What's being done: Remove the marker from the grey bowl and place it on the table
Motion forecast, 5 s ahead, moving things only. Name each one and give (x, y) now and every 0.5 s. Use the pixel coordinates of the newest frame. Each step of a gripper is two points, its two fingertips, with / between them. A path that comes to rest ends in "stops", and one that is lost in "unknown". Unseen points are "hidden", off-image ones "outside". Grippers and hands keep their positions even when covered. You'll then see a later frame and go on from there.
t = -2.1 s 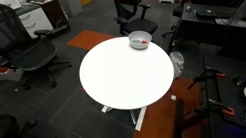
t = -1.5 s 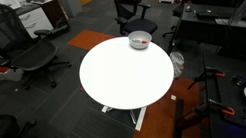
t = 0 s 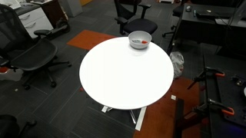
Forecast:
gripper: outside outside (149, 5)/(144, 10) (151, 13)/(145, 18) (150, 13)/(144, 18) (151, 17)/(145, 23) (150, 22)/(145, 29) (147, 28)/(145, 35) (145, 30)/(143, 37) (142, 33)/(141, 39) (140, 34)/(139, 41)

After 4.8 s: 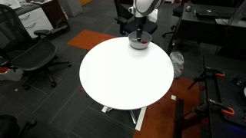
marker with red cap: (139, 41) (139, 41) (139, 41) (139, 40) (140, 39) (140, 38) (141, 34) (139, 36) (134, 48) (132, 60) (131, 68)
gripper: (141, 34)/(140, 41) (140, 35)/(138, 42) (139, 36)/(137, 43) (137, 37)/(136, 42) (137, 40)/(137, 41) (135, 38)/(135, 39) (135, 32)/(135, 33) (134, 34)/(133, 35) (126, 48)/(126, 50) (125, 58)/(125, 60) (125, 56)/(126, 63)

